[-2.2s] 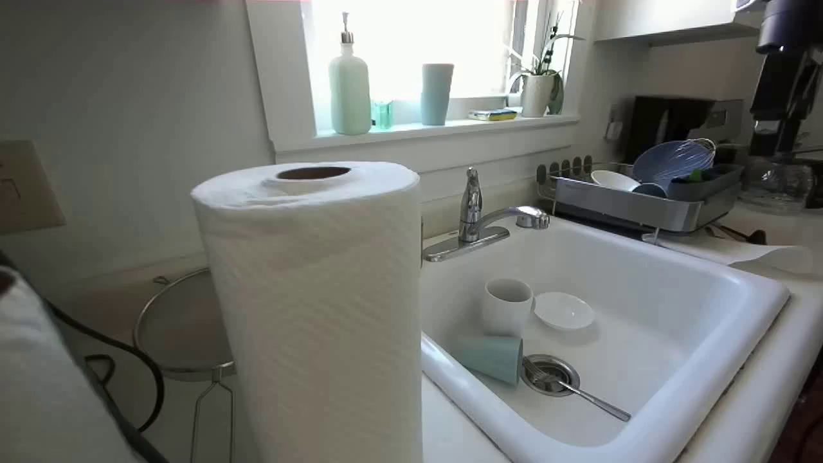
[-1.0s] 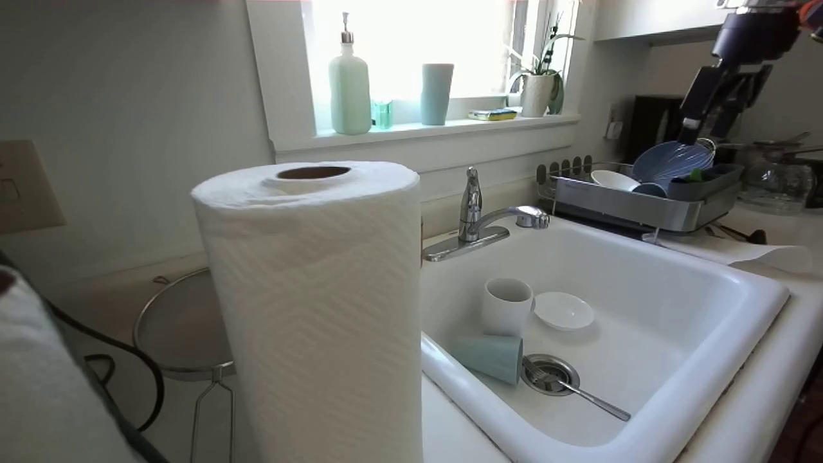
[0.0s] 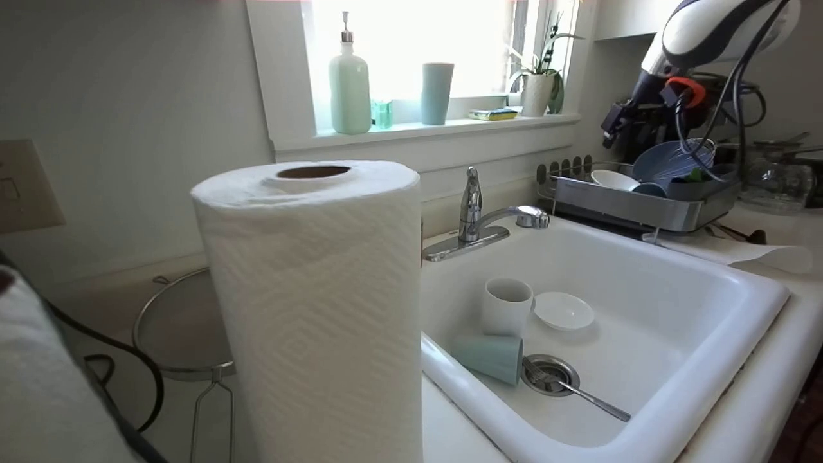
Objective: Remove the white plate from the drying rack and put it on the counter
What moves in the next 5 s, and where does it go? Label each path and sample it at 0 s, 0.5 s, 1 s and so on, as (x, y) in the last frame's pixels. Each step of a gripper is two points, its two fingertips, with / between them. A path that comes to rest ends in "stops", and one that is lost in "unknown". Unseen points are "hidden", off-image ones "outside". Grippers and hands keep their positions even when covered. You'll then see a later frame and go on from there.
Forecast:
white plate: (616, 183) (616, 183) (616, 183) (616, 183) (617, 176) (620, 166) (679, 134) (767, 103) hidden (820, 153) (818, 163)
gripper: (639, 143)/(607, 148) (625, 161)/(591, 164) (614, 174)/(579, 174) (611, 184)/(591, 183) (602, 182)/(599, 182) (602, 155)/(599, 155) (654, 117)/(651, 118) (744, 93)/(741, 95) outside outside outside

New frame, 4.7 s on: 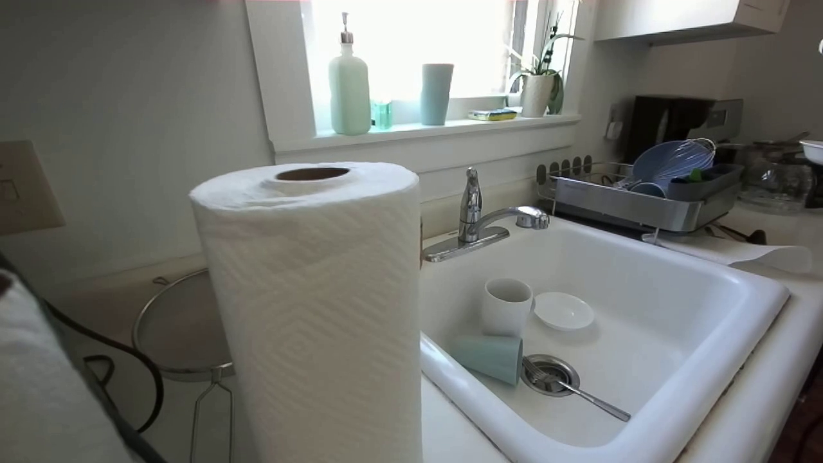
white plate: (820, 153) (816, 172) (812, 191) (808, 201) (799, 210) (792, 215) (785, 220) (779, 224) stops
gripper: outside outside (821, 195)/(821, 197) (822, 205)/(822, 208) (805, 215)/(805, 218) (791, 225)/(791, 227) (778, 226)/(778, 229) (773, 229)/(773, 232) (774, 231)/(772, 239) (770, 220)/(763, 244) (775, 211)/(761, 241)

